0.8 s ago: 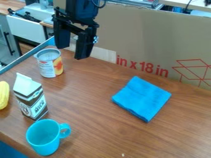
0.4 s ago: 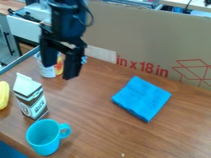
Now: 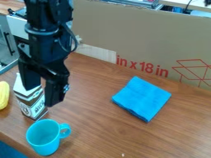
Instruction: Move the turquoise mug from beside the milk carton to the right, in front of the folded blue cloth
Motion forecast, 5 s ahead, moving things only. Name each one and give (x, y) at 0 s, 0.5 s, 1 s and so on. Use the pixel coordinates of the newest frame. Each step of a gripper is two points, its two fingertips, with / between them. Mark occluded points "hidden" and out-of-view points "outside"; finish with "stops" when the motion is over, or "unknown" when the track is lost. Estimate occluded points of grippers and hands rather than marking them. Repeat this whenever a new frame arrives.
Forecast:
turquoise mug: (46, 137) (46, 137) (46, 137) (46, 137) (60, 137) (95, 136) (130, 135) (158, 135) (159, 136) (159, 137) (160, 139)
black robot gripper: (33, 88)/(52, 105) (37, 117)/(54, 136) (39, 134)/(54, 154) (44, 139)/(58, 157) (60, 143)/(73, 157) (95, 144)/(104, 156) (129, 145)/(135, 154) (152, 143)/(157, 152) (134, 131)/(143, 145) (115, 118)/(128, 139) (96, 106)/(113, 133)

